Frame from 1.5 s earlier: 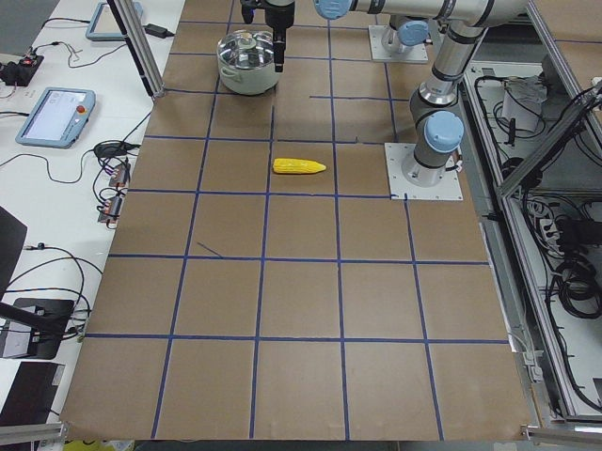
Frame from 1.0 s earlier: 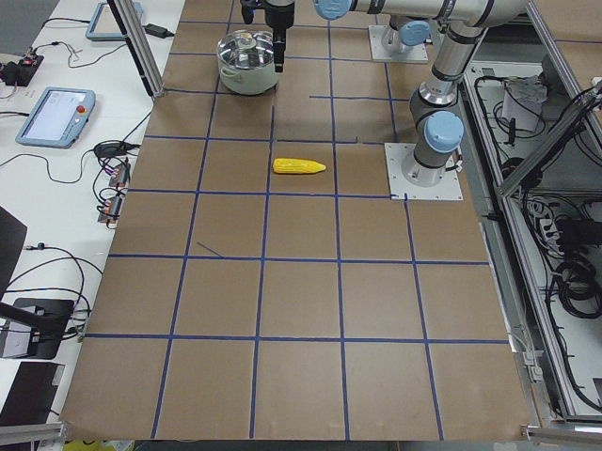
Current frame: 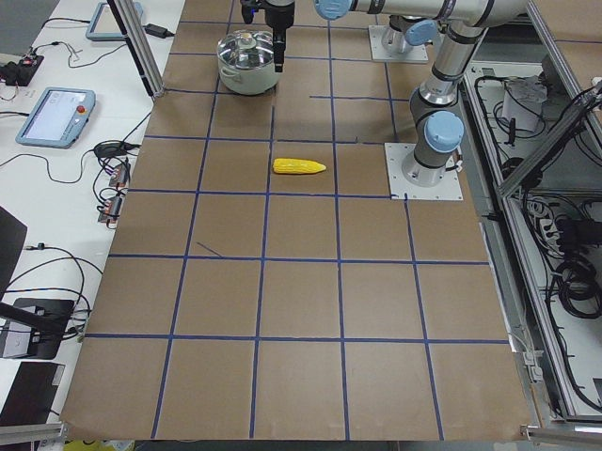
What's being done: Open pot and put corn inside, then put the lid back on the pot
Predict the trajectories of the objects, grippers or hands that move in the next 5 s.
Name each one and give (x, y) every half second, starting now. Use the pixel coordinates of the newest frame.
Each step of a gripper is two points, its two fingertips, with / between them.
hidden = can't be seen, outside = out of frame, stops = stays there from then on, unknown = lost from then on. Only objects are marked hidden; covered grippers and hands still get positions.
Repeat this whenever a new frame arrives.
glass pot lid: (246, 49) (246, 49) (246, 49) (246, 49) (246, 41) (246, 32) (249, 19) (253, 9) hidden (301, 0) (298, 1)
robot's left gripper: (279, 72)/(279, 53) (279, 72)/(279, 53) (279, 73)/(279, 53) (279, 73)/(280, 54) (279, 73)/(280, 54) (279, 73)/(280, 53) (280, 73)/(280, 54) (285, 91)/(287, 72) (286, 131)/(289, 111) (288, 163)/(290, 143) (290, 171)/(292, 153)
robot's right gripper: (255, 17)/(253, 4) (244, 39)/(242, 26) (243, 45)/(242, 33) (245, 47)/(244, 37) (248, 41)/(247, 34) (250, 30)/(249, 23) (253, 19)/(252, 12) outside outside outside outside

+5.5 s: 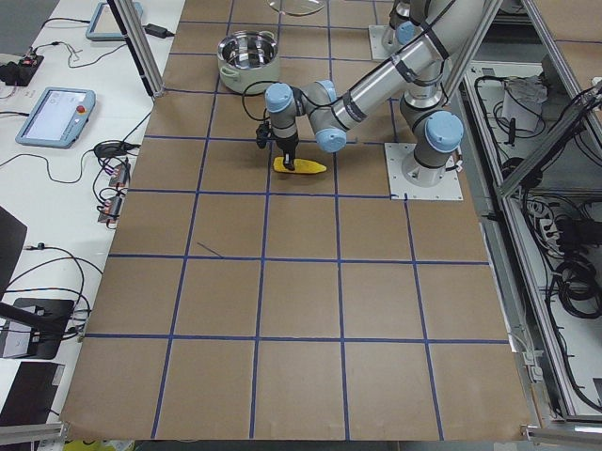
glass pot lid: (296, 1) (296, 1) (296, 1) (296, 1) (296, 1) (294, 3) (287, 7) (280, 12) (268, 21) (250, 36) (249, 40)
yellow corn cob: (299, 166) (287, 137) (276, 108) (266, 84) (256, 61) (249, 47) (248, 53) (248, 60) stops
robot's left gripper: (292, 169)/(293, 160) (287, 155)/(288, 150) (270, 111)/(270, 106) (256, 65)/(256, 60) (247, 46)/(247, 42) (244, 50)/(245, 43) (244, 55)/(246, 39) (236, 52)/(240, 35) (246, 59)/(252, 42) (277, 68)/(281, 50) (280, 69)/(283, 51)
robot's right gripper: outside outside outside outside outside outside outside (282, 1)/outside (264, 19)/(262, 12) (253, 33)/(250, 25) (251, 41)/(248, 34)

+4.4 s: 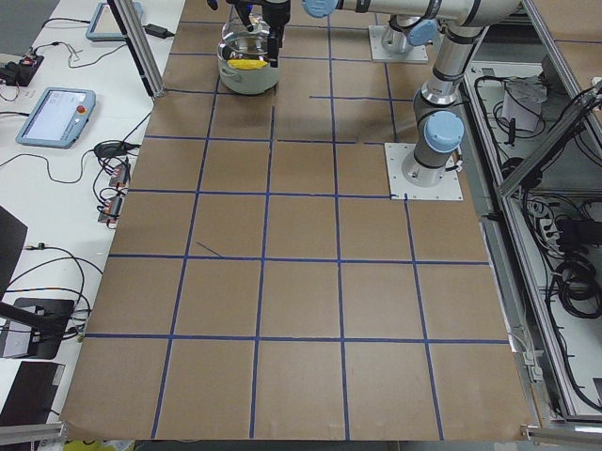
glass pot lid: (250, 35) (249, 39) (248, 44) (247, 47) stops
robot's left gripper: (272, 67)/(277, 48) (281, 68)/(284, 50) (279, 75)/(280, 57) stops
robot's right gripper: (254, 30)/(252, 23) (251, 40)/(248, 32) (251, 44)/(249, 37) stops

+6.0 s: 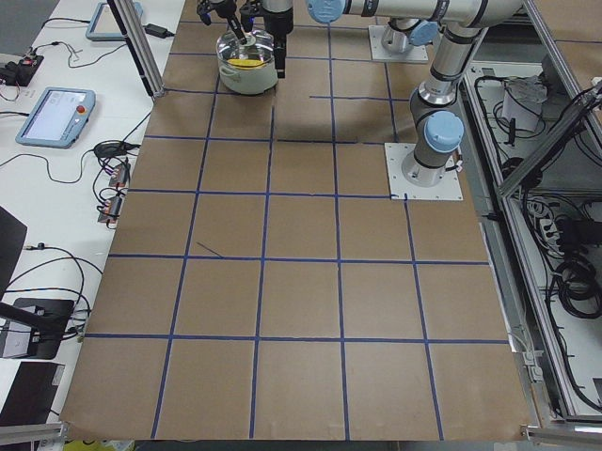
robot's right gripper: (247, 44)/(244, 37) (247, 45)/(244, 38) (247, 46)/(244, 39) (245, 47)/(242, 39) (245, 47)/(241, 36) (249, 45)/(245, 34) (251, 46)/(247, 35) (251, 48)/(248, 36) (251, 35)/(248, 23) (261, 7)/outside (258, 6)/outside

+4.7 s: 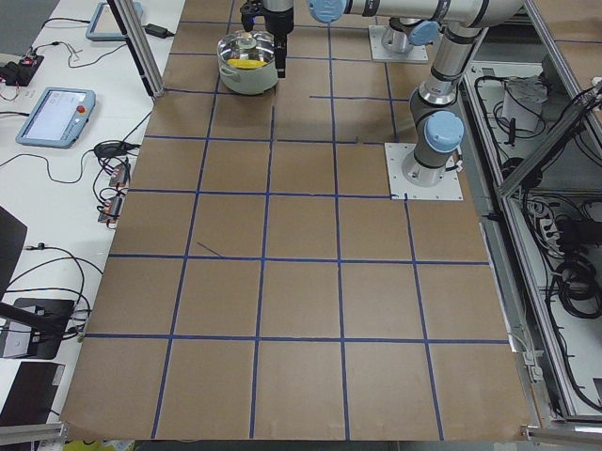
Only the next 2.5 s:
robot's right gripper: (262, 3)/outside (255, 8)/outside (261, 4)/outside (283, 11)/outside (293, 6)/outside (294, 5)/outside

